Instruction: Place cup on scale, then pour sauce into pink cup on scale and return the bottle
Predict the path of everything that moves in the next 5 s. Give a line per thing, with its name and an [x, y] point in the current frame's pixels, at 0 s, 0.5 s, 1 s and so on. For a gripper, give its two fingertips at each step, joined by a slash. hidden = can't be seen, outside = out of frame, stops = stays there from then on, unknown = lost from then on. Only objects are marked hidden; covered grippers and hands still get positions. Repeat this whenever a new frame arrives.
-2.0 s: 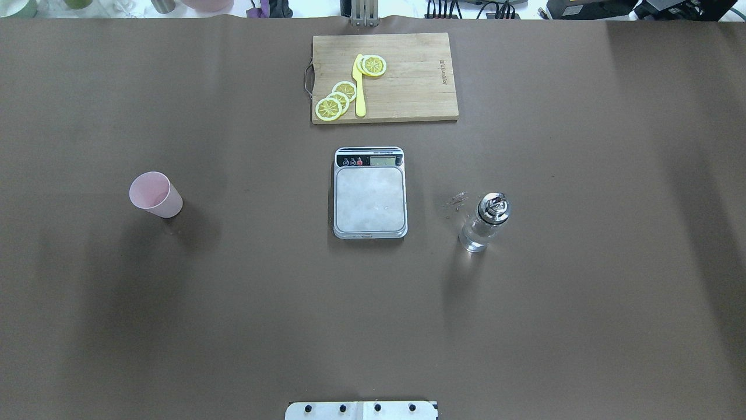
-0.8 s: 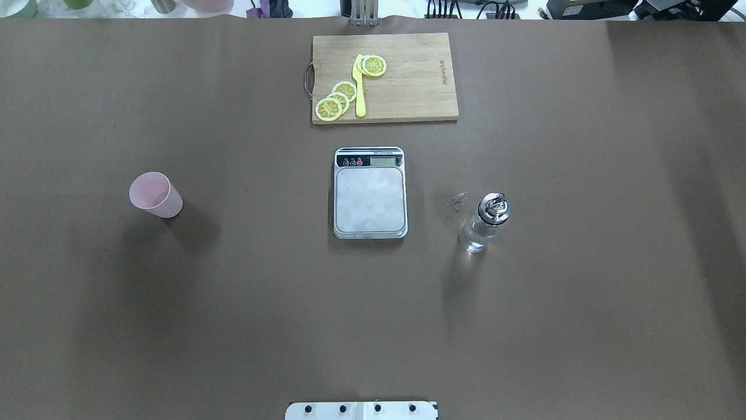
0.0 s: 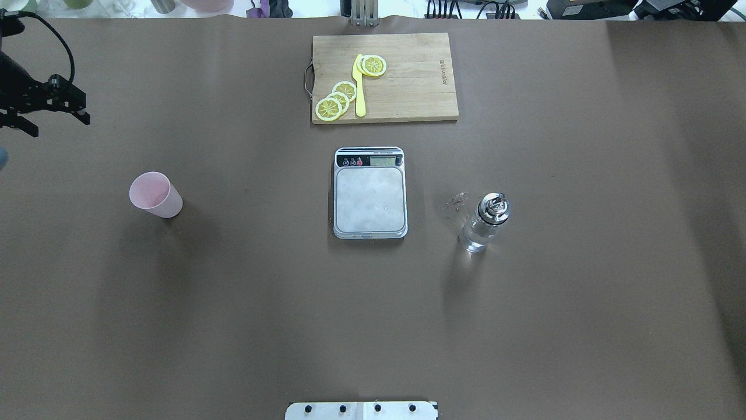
pink plastic cup: [155, 195] [155, 195] [155, 195] [155, 195] [155, 195] [155, 195] [158, 195] [169, 193] [202, 179] [251, 174] [298, 172]
robot's left gripper: [38, 133]/[86, 122] [77, 162]/[125, 150] [87, 184]/[134, 173] [92, 203]/[136, 192] [105, 207]/[147, 196] [121, 209]/[152, 201] [139, 205]/[146, 203] [151, 199]/[152, 198] [181, 183]/[183, 183] [232, 181]/[233, 181] [283, 178]/[284, 177]
robot's right gripper: outside outside [725, 191]/[743, 167] [664, 200]/[683, 178] [613, 220]/[631, 197] [571, 222]/[590, 199] [545, 233]/[565, 206] [522, 237]/[544, 204] [498, 239]/[520, 203] [490, 246]/[512, 210] [483, 250]/[505, 214]

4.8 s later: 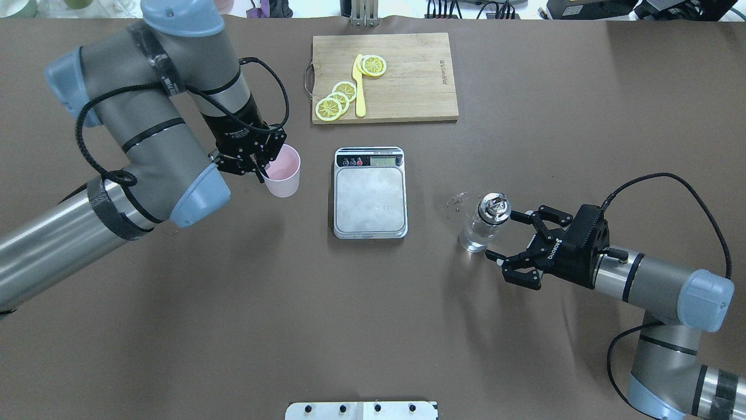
pink plastic cup: [281, 170] [321, 174] [353, 175] [364, 175] [370, 181] [376, 188] stops
glass sauce bottle with metal spout: [484, 223] [482, 224] [482, 224] [484, 223] [484, 223] [484, 223] [484, 222] [484, 221] [488, 216] [493, 203] [492, 180]
robot's left gripper: [263, 178]/[264, 178] [309, 182]/[310, 181] [336, 182]/[337, 182] [347, 180]/[348, 179] [353, 189]/[354, 188] [360, 195]/[361, 195] [358, 197]/[367, 193] [341, 194]/[377, 175] [304, 177]/[344, 160] [220, 156]/[270, 144] [104, 112]/[159, 109]
robot's right gripper: [485, 249]/[507, 213] [475, 248]/[497, 212] [474, 246]/[496, 210] [480, 235]/[503, 200] [476, 227]/[500, 192] [469, 225]/[493, 191] [468, 225]/[491, 192] [461, 222]/[484, 189] [464, 216]/[481, 192] [474, 199]/[491, 176] [471, 173]/[489, 149]

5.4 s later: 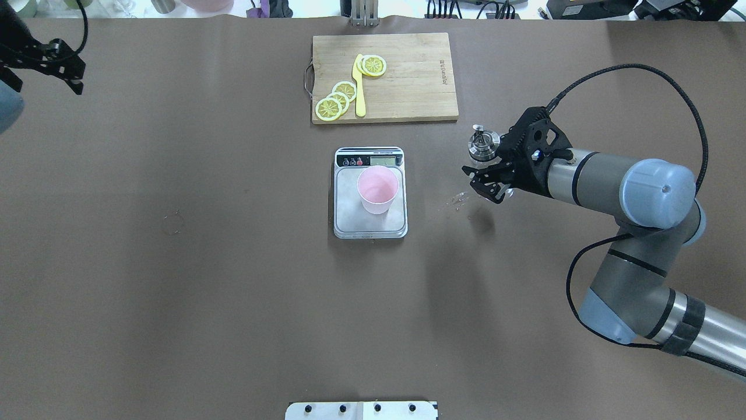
glass sauce bottle with metal spout: [492, 165] [478, 160] [468, 161] [462, 167] [455, 174] [450, 179] [448, 182] [449, 185] [454, 188] [459, 192] [461, 199]
robot's left gripper: [23, 89]/[80, 91] outside/[17, 88] outside outside outside outside outside outside outside stops
robot's right gripper: [464, 167]/[483, 141] [449, 162]/[467, 135] [442, 164]/[459, 135] [439, 171]/[456, 141] [440, 183]/[456, 153] [435, 189]/[450, 159] [432, 195]/[445, 164] [432, 197]/[444, 166] [433, 196]/[443, 165] [445, 201]/[453, 169] [447, 208]/[454, 176]

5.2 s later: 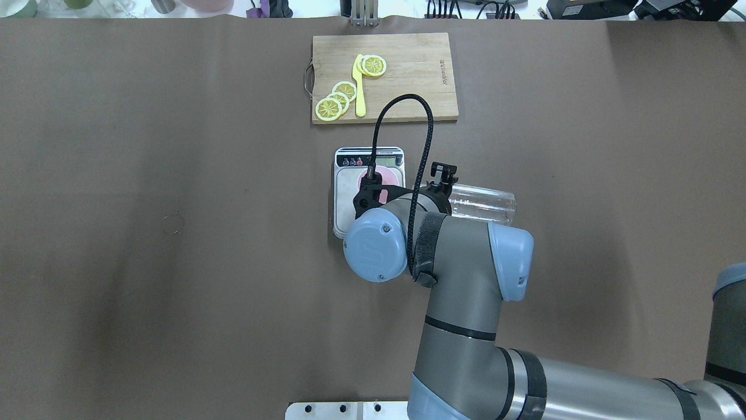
glass sauce bottle with metal spout: [462, 202] [464, 204] [466, 205] [468, 204] [470, 204] [470, 204] [464, 198] [467, 182] [473, 167] [507, 156] [555, 153]
robot's right gripper: [445, 211]/[451, 179] [448, 215]/[453, 183] [453, 215]/[458, 183] [454, 214]/[458, 182] [458, 215]/[462, 182] [458, 215]/[462, 182] [445, 209]/[452, 177] [442, 193]/[454, 160] [445, 176]/[462, 144] [475, 160]/[494, 128] [524, 159]/[542, 129]

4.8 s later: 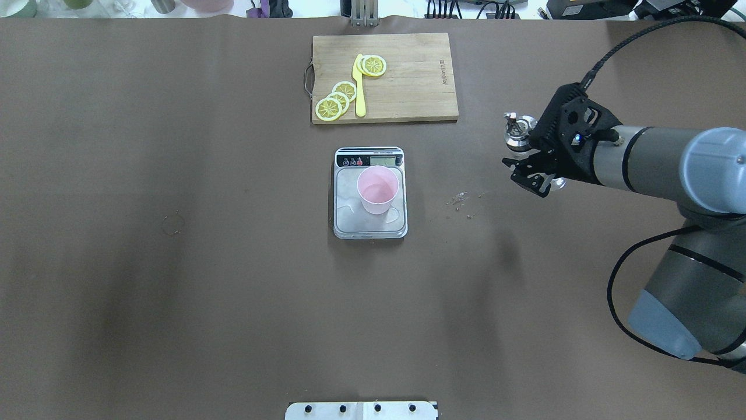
glass sauce bottle with metal spout: [536, 152] [581, 154] [626, 169] [655, 183] [668, 192] stops
robot's right gripper: [505, 159]/[524, 128] [552, 158]/[568, 129] [599, 173]/[613, 145] [631, 185]/[643, 157] [645, 194]/[655, 166] [647, 194]/[658, 166] [642, 195]/[652, 168] [640, 195]/[650, 168] [640, 196]/[650, 167] [643, 200]/[655, 169] [657, 209]/[670, 172]

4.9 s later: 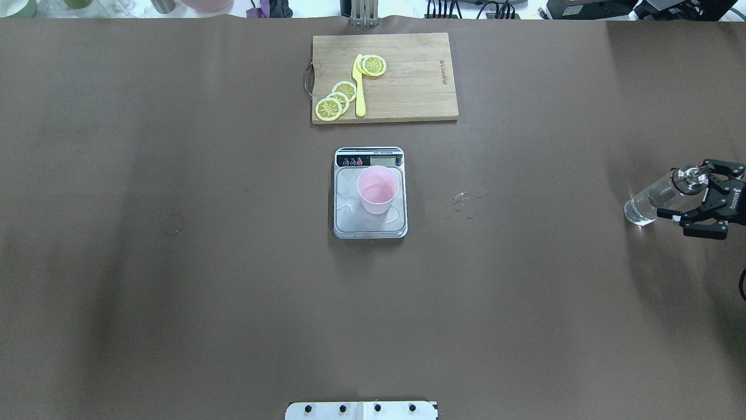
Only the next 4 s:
robot's right gripper: [654, 208]/[667, 171] [684, 218]/[696, 182] [734, 215]/outside outside outside outside outside outside outside

